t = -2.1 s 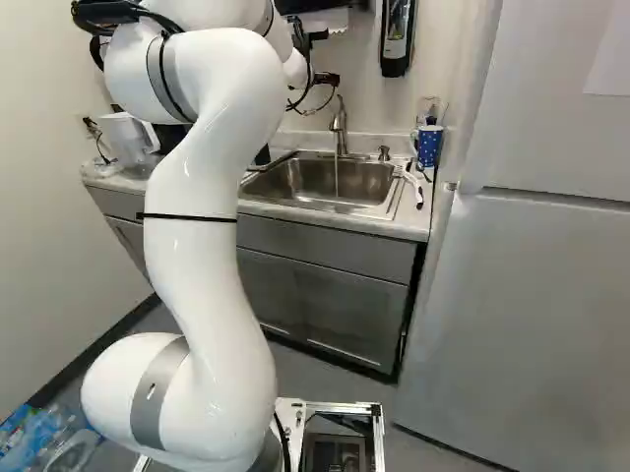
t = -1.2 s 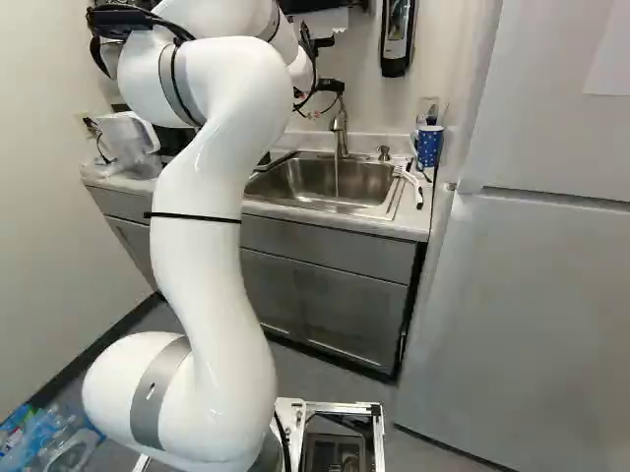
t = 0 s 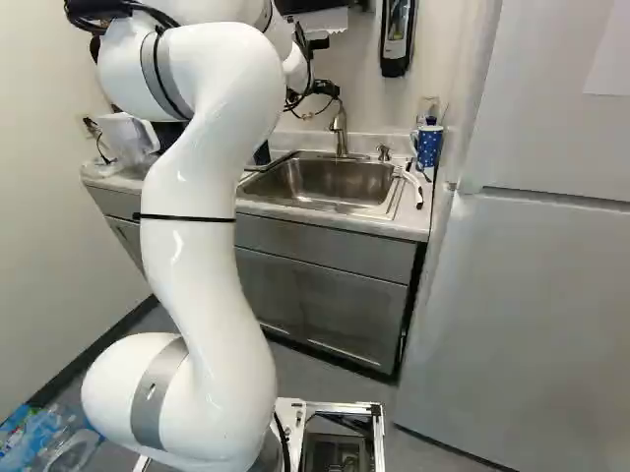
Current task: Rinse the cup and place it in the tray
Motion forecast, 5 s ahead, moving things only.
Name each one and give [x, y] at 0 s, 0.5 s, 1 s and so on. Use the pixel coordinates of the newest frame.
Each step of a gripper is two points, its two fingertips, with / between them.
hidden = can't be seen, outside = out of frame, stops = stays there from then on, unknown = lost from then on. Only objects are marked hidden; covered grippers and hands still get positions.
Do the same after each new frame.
black robot gripper: [299, 91]/[336, 93] [298, 93]/[336, 95] [304, 97]/[344, 98] [308, 114]/[348, 115] [306, 144]/[348, 145] [306, 144]/[348, 145] [310, 117]/[351, 117] [316, 93]/[355, 95] [318, 78]/[355, 80] [311, 79]/[346, 80] [307, 84]/[340, 86]

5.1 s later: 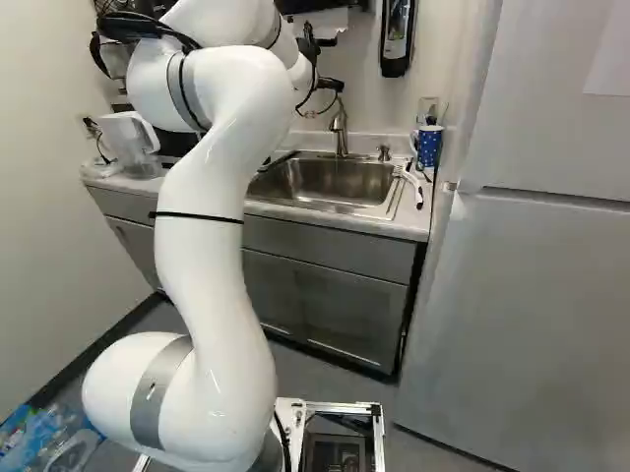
black robot gripper: [306, 86]/[340, 88] [304, 92]/[339, 94] [304, 93]/[340, 95] [309, 96]/[347, 98] [312, 107]/[352, 109] [317, 131]/[359, 131] [320, 147]/[363, 147] stops

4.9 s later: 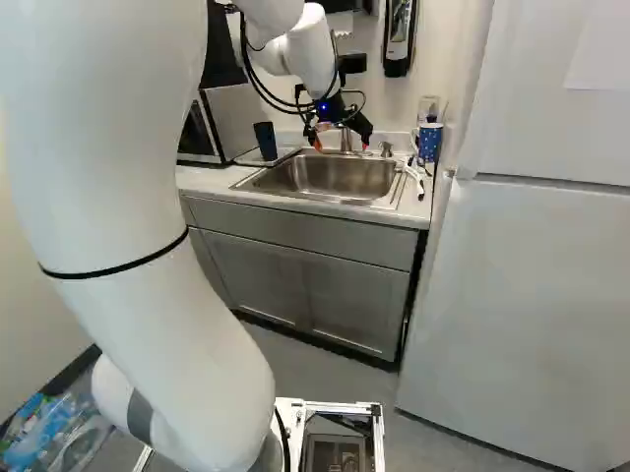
black robot gripper: [320, 150]/[364, 150] [320, 150]/[364, 150] [320, 150]/[364, 150] [320, 150]/[364, 150] [319, 151]/[364, 151] [317, 152]/[363, 151] [314, 155]/[360, 154] [307, 163]/[353, 162] [299, 173]/[344, 173] [289, 184]/[334, 186] [279, 198]/[325, 201]

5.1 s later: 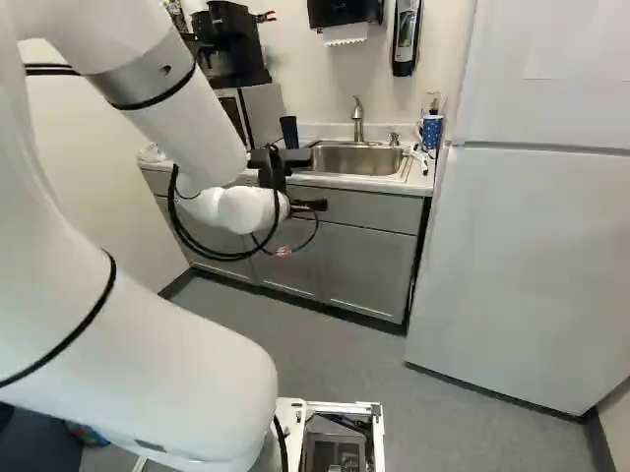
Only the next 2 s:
black robot gripper: [277, 202]/[323, 205] [269, 212]/[317, 216] [264, 220]/[314, 224] stops

